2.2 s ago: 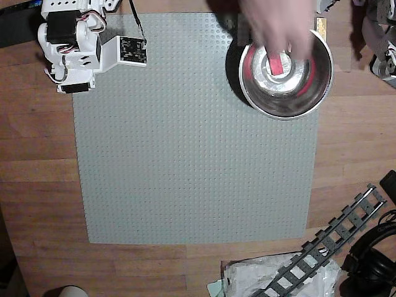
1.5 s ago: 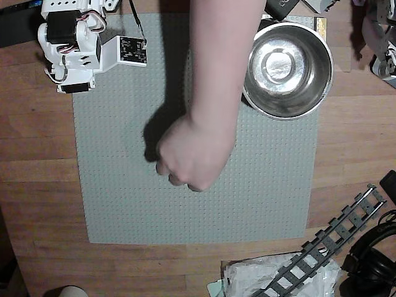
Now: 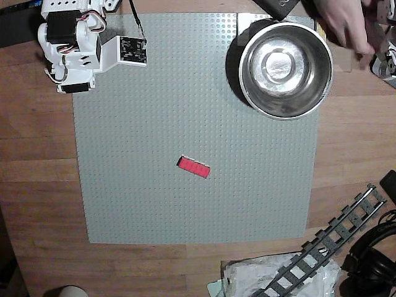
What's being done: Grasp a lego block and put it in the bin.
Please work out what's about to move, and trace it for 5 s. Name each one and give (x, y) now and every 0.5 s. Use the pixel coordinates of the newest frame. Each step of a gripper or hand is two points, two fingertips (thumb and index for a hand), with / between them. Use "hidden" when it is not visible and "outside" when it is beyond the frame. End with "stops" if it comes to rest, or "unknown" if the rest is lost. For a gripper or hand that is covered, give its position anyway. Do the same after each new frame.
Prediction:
white robot gripper: (80, 90)/(88, 88) (80, 90)/(88, 88) (83, 90)/(90, 87) (84, 90)/(92, 87) (94, 119)/(102, 104) (111, 166)/(120, 133) (131, 202)/(142, 155) (167, 192)/(177, 152) (183, 188)/(196, 150) (180, 183)/(197, 150) (184, 178)/(200, 150)
human hand: (372, 52)/(370, 32) (371, 54)/(373, 36) (381, 62)/(379, 34) (390, 72)/(385, 38) outside outside outside outside outside outside outside

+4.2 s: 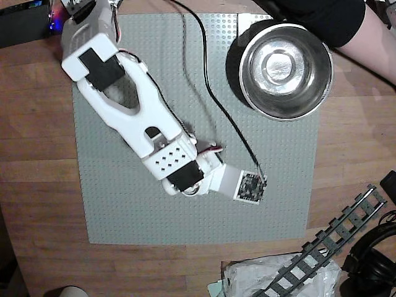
white robot gripper: (184, 186)/(198, 150) (178, 180)/(196, 150) (187, 177)/(202, 150) (189, 175)/(202, 152) (191, 172)/(200, 155) (208, 152)/(214, 138) (242, 110)/(247, 96) (265, 78)/(269, 64) (266, 79)/(273, 58) (258, 102)/(266, 80) (192, 172)/(204, 149)

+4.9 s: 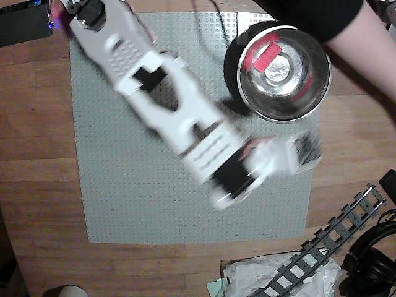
white robot gripper: (217, 164)/(227, 140) (96, 202)/(110, 187) (69, 157)/(81, 160) (75, 128)/(85, 128) (81, 99)/(89, 97) (86, 89)/(94, 86) stops
human hand: outside outside outside outside (387, 75)/(382, 42) (389, 74)/(384, 41) (389, 72)/(384, 40) (389, 72)/(382, 39) (389, 73)/(381, 38) (379, 65)/(373, 29) (367, 55)/(363, 17)

